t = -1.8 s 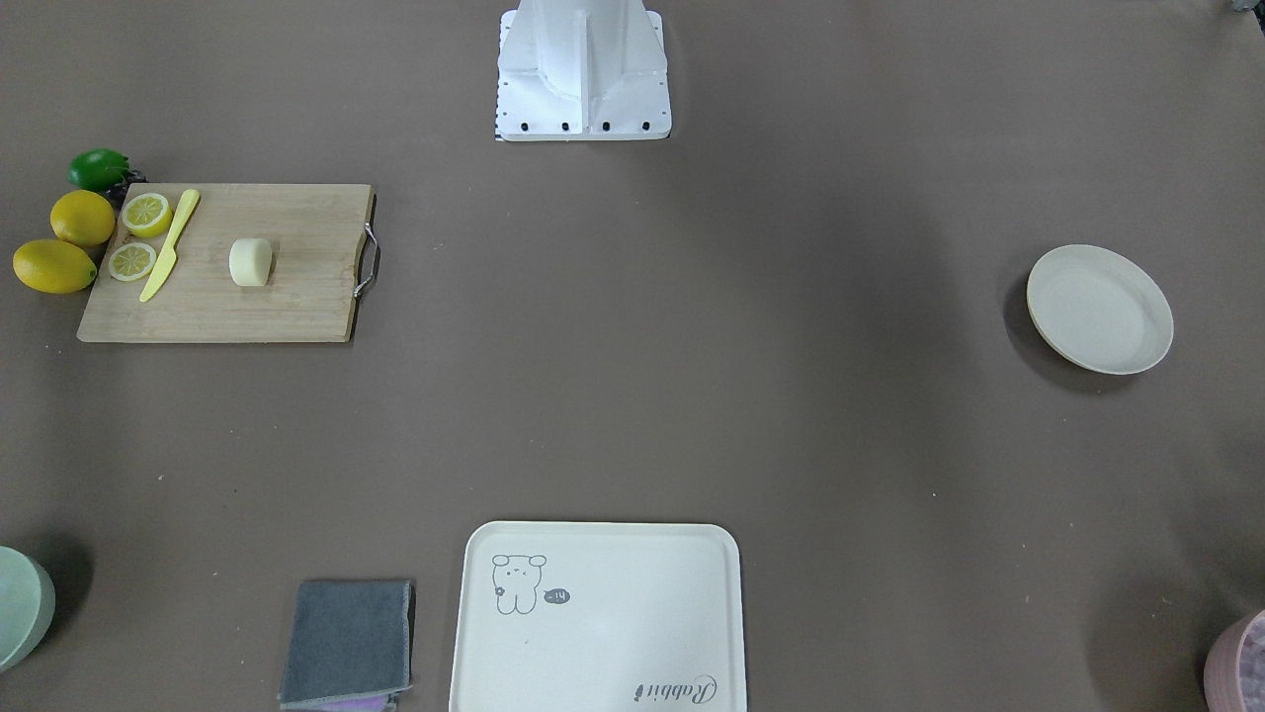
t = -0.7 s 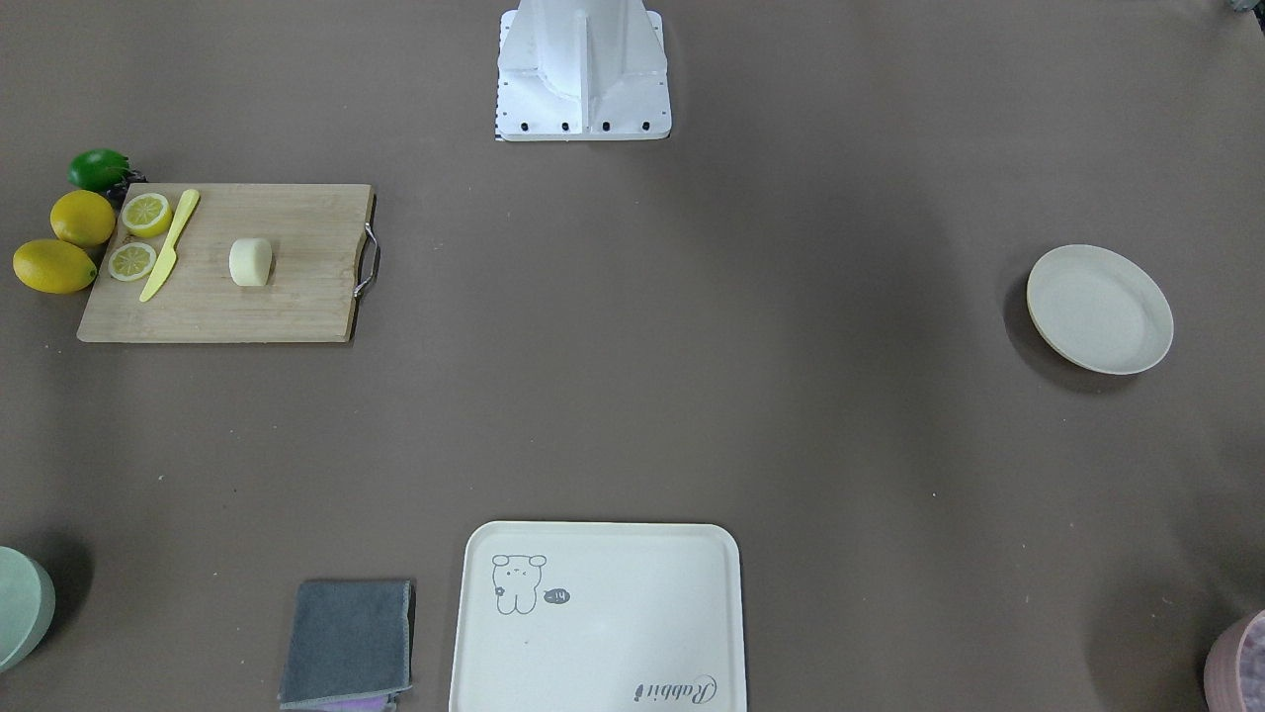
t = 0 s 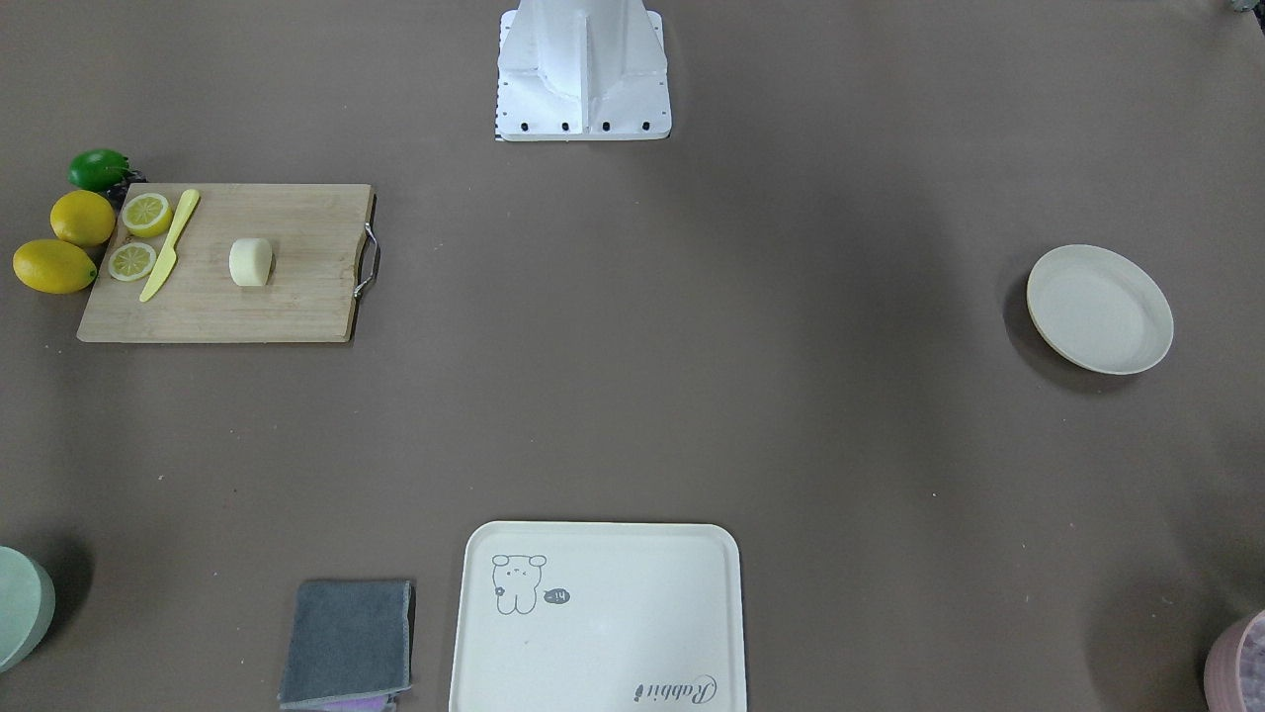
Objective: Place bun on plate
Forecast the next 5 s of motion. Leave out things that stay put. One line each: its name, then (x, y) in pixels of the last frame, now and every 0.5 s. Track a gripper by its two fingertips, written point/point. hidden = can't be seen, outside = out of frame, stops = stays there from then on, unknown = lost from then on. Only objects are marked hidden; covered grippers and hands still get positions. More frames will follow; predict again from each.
round cream plate: (1099, 309) (1099, 309) (1099, 309) (1099, 309) (1099, 309) (1099, 309) (1099, 309) (1098, 310) (1083, 322) (1071, 334) (1066, 347)
robot's left gripper: outside outside outside/(1255, 312) outside/(1219, 316) (1248, 339)/(1186, 317) (1204, 340)/(1149, 316) (1187, 340)/(1135, 316) (1167, 340)/(1133, 324) (1149, 336)/(1145, 334) (1144, 361)/(1140, 359) (1138, 396)/(1134, 394)

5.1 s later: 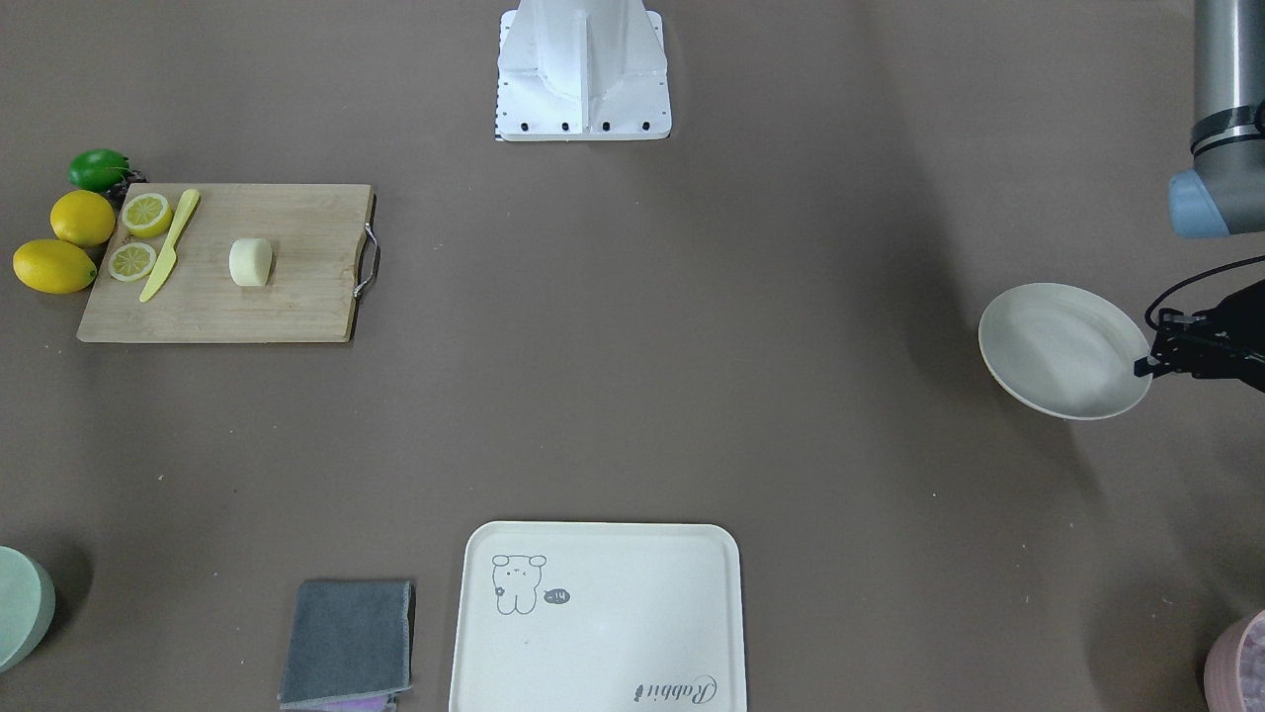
round cream plate: (1065, 350) (871, 364) (746, 357) (665, 335) (595, 318) (595, 328) stops
robot's left gripper: (1123, 404)/(1120, 402) (960, 396)/(956, 395) (773, 354)/(770, 353) (686, 327)/(682, 326) (674, 319)/(659, 315) (712, 334)/(652, 318) (827, 403)/(755, 388) (908, 418)/(832, 404) (931, 408)/(854, 394) (933, 404)/(854, 389) (952, 420)/(871, 409)
robot's right gripper: outside outside outside outside outside outside (82, 384)/outside (154, 336)/(68, 347) (200, 296)/(123, 306) (255, 276)/(183, 284) (288, 267)/(218, 273)

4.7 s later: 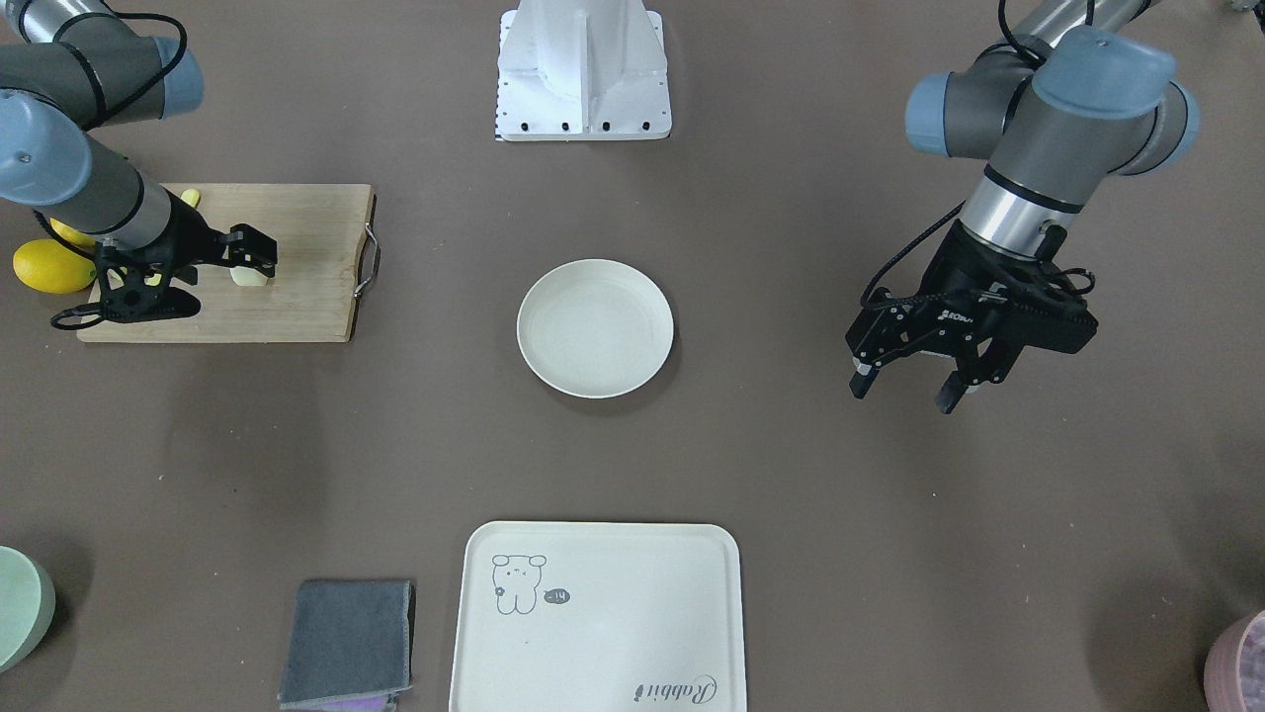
small pale bun: (251, 261) (251, 261) (251, 261) (252, 261) (256, 261) (266, 270) (305, 299) (405, 316) (472, 314) (538, 313) (588, 301)
robot's left gripper: (939, 409)/(859, 395) (957, 423)/(876, 413) (963, 428)/(882, 420) (966, 433)/(885, 426) (973, 439)/(891, 434) (971, 438)/(889, 433) (939, 431)/(858, 422) (902, 423)/(822, 411) (898, 423)/(818, 410) (901, 427)/(822, 415) (911, 437)/(833, 428)
robot's right gripper: (271, 271)/(200, 278) (289, 267)/(218, 272) (283, 269)/(211, 274) (282, 268)/(216, 272) (270, 266)/(250, 267) (268, 270)/(259, 272) (308, 303)/(299, 305) (413, 321)/(405, 324) (496, 331)/(489, 334) (568, 309)/(562, 313) (604, 302)/(596, 306)

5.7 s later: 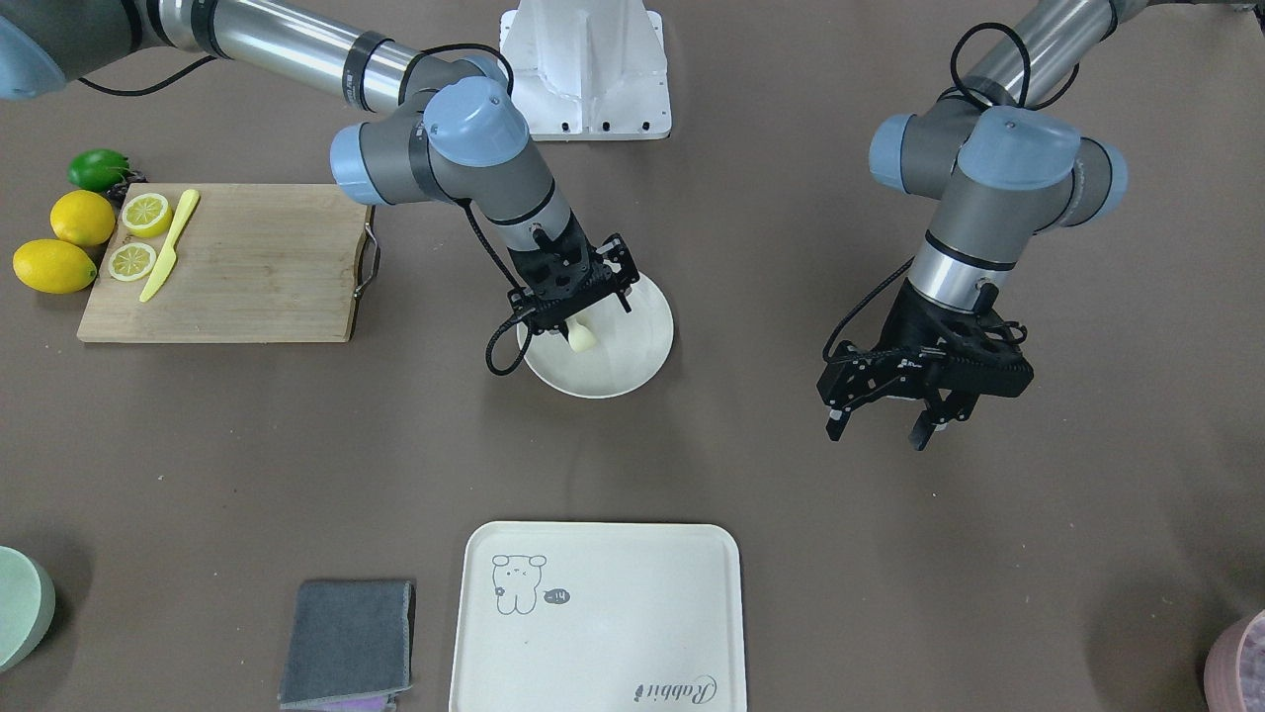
small pale bun: (581, 332) (590, 342) (600, 351) stops
robot's left gripper: (912, 446)/(835, 436) (916, 452)/(839, 444) (952, 462)/(873, 454) (1091, 474)/(1007, 464) (1206, 486)/(1125, 488) outside/(1257, 482) outside outside outside outside outside
robot's right gripper: (626, 313)/(572, 342) (648, 302)/(584, 336) (631, 312)/(562, 348) (519, 377)/(438, 408) (311, 447)/(214, 478) (80, 473)/outside outside outside outside stops

